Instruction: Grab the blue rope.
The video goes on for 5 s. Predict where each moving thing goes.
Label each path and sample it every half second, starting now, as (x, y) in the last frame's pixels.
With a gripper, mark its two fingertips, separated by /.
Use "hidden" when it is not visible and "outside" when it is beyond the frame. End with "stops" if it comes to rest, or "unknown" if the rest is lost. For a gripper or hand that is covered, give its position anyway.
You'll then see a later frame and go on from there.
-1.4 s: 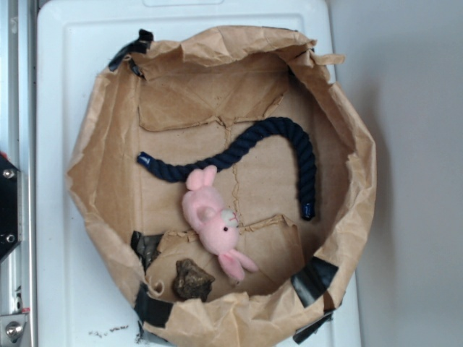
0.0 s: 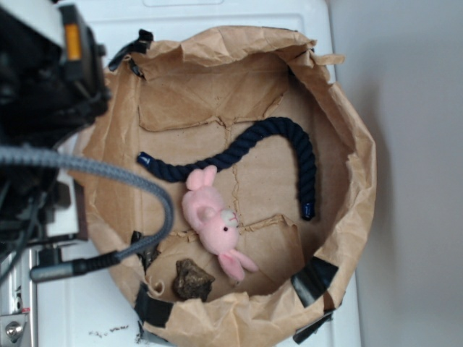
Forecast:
black robot gripper: (72, 213)/(85, 119) (118, 213)/(132, 119) (163, 213)/(178, 119) (202, 198)/(218, 107) (237, 172)/(255, 86) (266, 161)/(281, 78) (291, 160)/(301, 78) (290, 170)/(302, 87) (265, 183)/(285, 98) (250, 196)/(272, 111) (238, 202)/(262, 123)

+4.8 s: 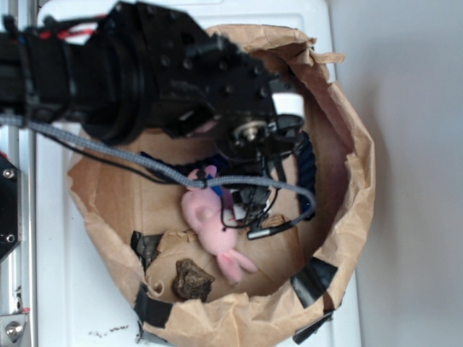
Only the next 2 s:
dark blue rope: (246, 147) (245, 144) (241, 151) (229, 177) (221, 194)
pink plush bunny: (213, 223) (211, 224) (208, 227) (205, 233) (206, 234)
black robot gripper: (241, 205)/(264, 118) (238, 185)/(253, 134) (231, 175)/(238, 153) (218, 196)/(226, 174) (212, 209)/(220, 187)

